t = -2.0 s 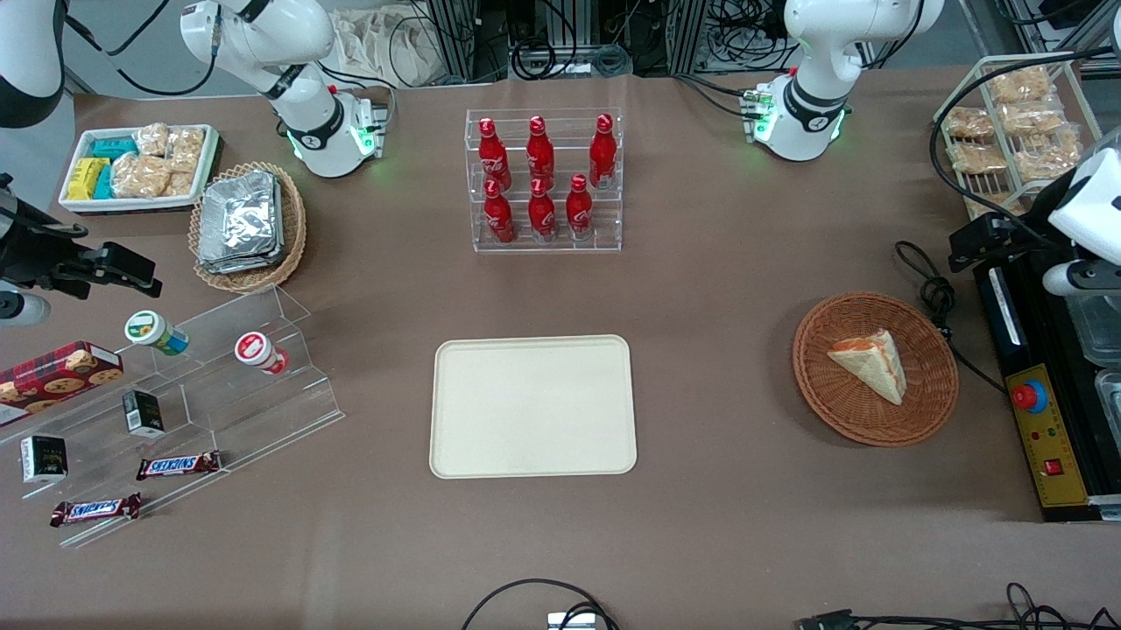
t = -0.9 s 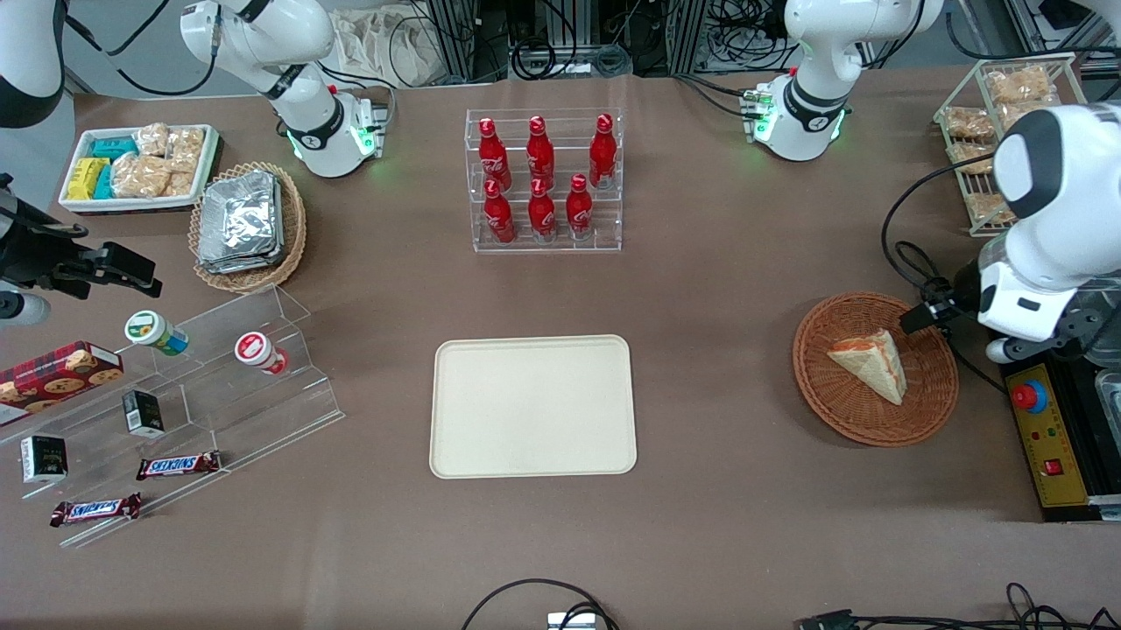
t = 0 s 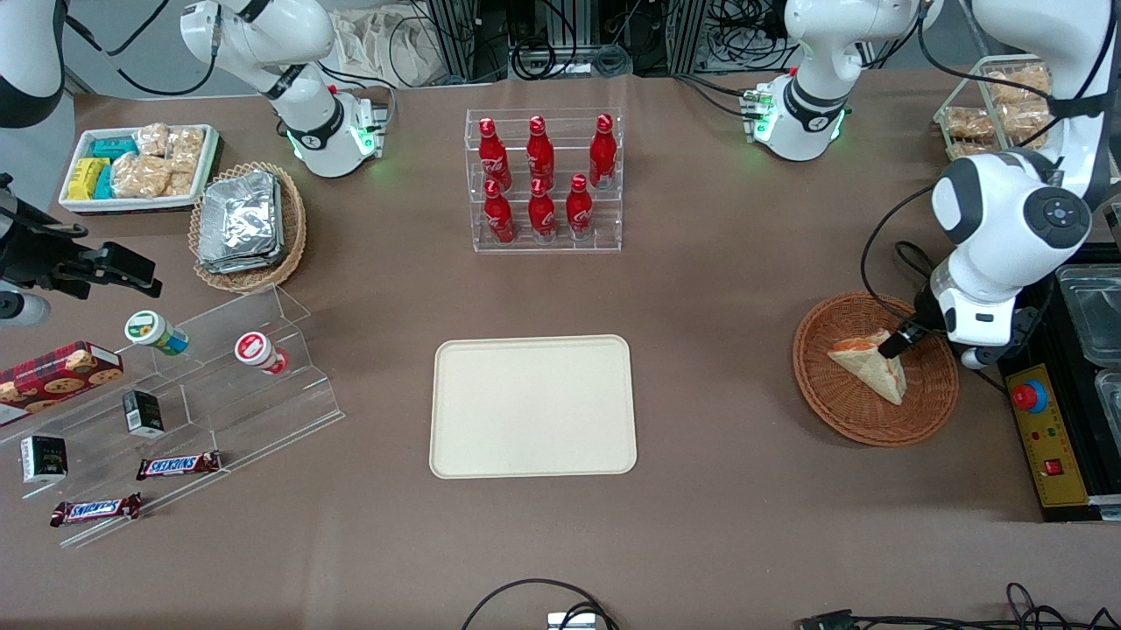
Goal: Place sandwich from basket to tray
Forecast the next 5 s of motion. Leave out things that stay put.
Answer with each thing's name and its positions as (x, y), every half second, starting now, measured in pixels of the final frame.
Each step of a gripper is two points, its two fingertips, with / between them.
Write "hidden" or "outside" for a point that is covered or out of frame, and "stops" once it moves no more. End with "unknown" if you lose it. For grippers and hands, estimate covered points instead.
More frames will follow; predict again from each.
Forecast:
triangular sandwich: (872, 364) (872, 364) (872, 364) (873, 364) (879, 363) (895, 361) (869, 369) (816, 381) (732, 400) (647, 411) (619, 406)
gripper: (885, 352)/(919, 323) (874, 360)/(904, 330) (860, 369)/(888, 339) (860, 366)/(878, 347) (868, 357)/(877, 351) (895, 341)/(905, 339) (870, 349)/(881, 348) (822, 357)/(835, 358) (729, 374)/(741, 374) (640, 384)/(653, 384) (603, 392)/(616, 392)

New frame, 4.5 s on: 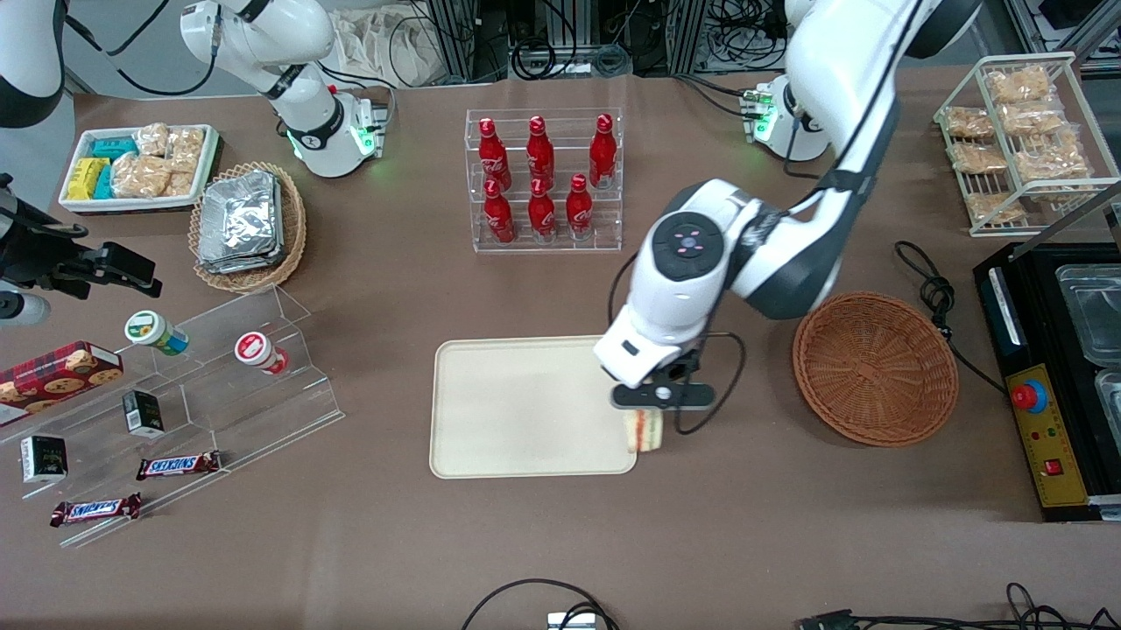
triangular sandwich: (643, 411) (618, 406) (593, 401) stops
gripper: (636, 384)/(649, 384) (603, 392)/(615, 392) (585, 380)/(597, 381) (580, 382)/(594, 383) (569, 381)/(605, 383) (562, 389)/(611, 388) (599, 403)/(651, 395) (684, 419)/(742, 400) (806, 408)/(869, 387) (917, 338)/(989, 328) (965, 248)/(1042, 244)

